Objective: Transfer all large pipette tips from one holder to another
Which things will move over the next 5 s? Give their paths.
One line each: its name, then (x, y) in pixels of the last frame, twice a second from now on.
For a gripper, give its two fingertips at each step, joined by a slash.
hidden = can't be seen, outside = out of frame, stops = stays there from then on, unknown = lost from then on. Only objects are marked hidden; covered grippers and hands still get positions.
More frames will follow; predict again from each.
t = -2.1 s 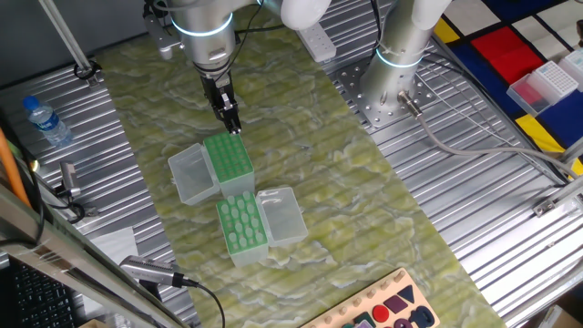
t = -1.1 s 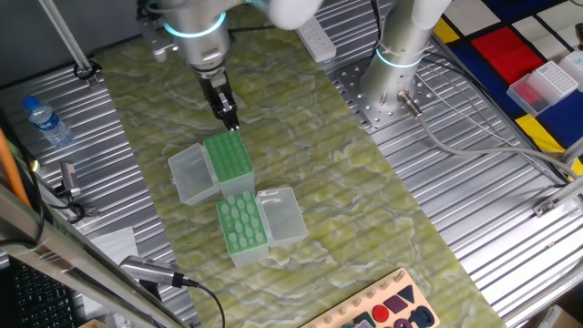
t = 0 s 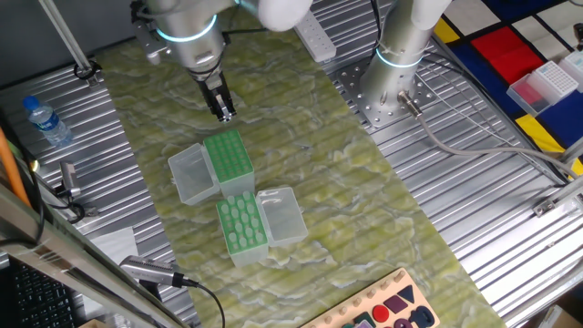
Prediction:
gripper: (226, 120)/(226, 120) (226, 120)/(226, 120) (226, 120)/(226, 120) (226, 121)/(226, 121) (225, 124)/(225, 124) (222, 154)/(222, 154) (217, 192)/(217, 192) (220, 200)/(220, 200) (221, 210)/(218, 203) (222, 215)/(220, 207) (225, 214)/(222, 206)

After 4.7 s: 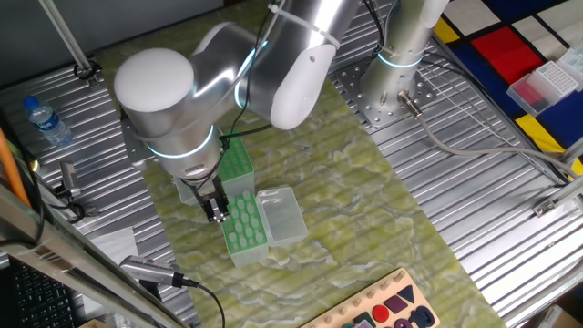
clear large pipette tip: (229, 216) (229, 217) (228, 219) (223, 220) (217, 213) (220, 200) (225, 194) (230, 169) (234, 140) (234, 130) (233, 124)
gripper: (222, 215)/(220, 208) (225, 213)/(223, 205) (224, 211)/(223, 208) (218, 210)/(216, 206) (205, 197)/(203, 194) (209, 188)/(207, 185) (215, 181)/(212, 177) (215, 164)/(212, 161) (222, 133)/(219, 131) (231, 115)/(228, 113) (230, 110)/(226, 109)

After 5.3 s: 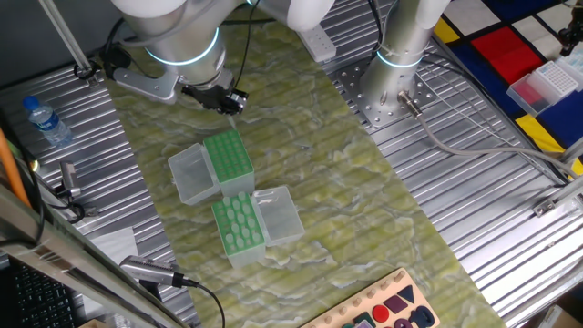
clear large pipette tip: (232, 121) (229, 123) (229, 123) (229, 124) (229, 126) (229, 126) (233, 138) stops
gripper: (226, 111)/(222, 110) (224, 112)/(220, 111) (223, 114)/(219, 112) (224, 114)/(220, 113) (225, 116)/(221, 115) (227, 116)/(223, 115) (229, 127)/(217, 122) (222, 154)/(213, 148) (215, 190)/(209, 184) (214, 221)/(210, 214) (215, 234)/(211, 226)

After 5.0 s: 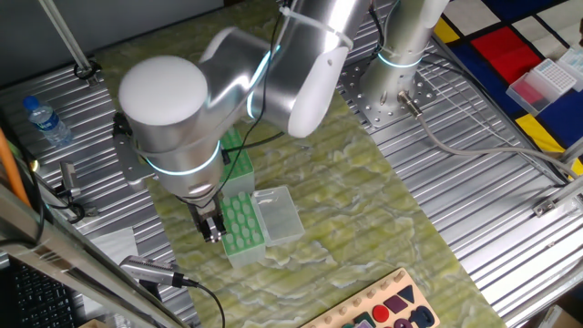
clear large pipette tip: (233, 244) (233, 244) (233, 244) (233, 244) (233, 244) (233, 244) (233, 244) (233, 246) (232, 245) (229, 240) (228, 231)
gripper: (215, 234)/(211, 226) (220, 242)/(217, 234) (224, 244)/(221, 236) (227, 244)/(225, 236) (229, 244)/(226, 236) (230, 243)/(228, 235) (232, 241)/(229, 233) (231, 240)/(230, 236) (229, 232)/(228, 228) (223, 225)/(221, 221) (223, 214)/(221, 210)

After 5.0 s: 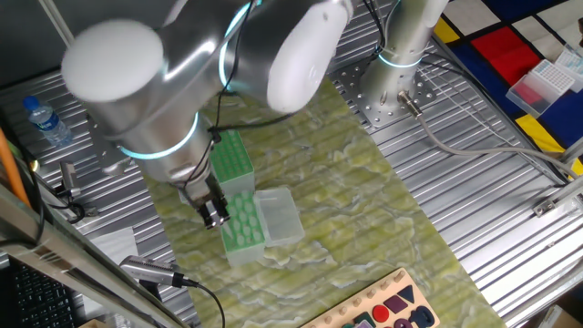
clear large pipette tip: (228, 231) (230, 222) (230, 216) (228, 210) (227, 201) (227, 186) (229, 168) (233, 144) (231, 129) stops
green tip holder with clear lid: (255, 224) (259, 225) (259, 229) (255, 235) stops
gripper: (223, 214)/(221, 210) (223, 208)/(220, 204) (222, 202)/(220, 198) (221, 202)/(219, 198) (220, 191)/(217, 187) (218, 176)/(215, 173) (219, 156)/(216, 153) (225, 131)/(221, 129) (224, 116)/(220, 114) stops

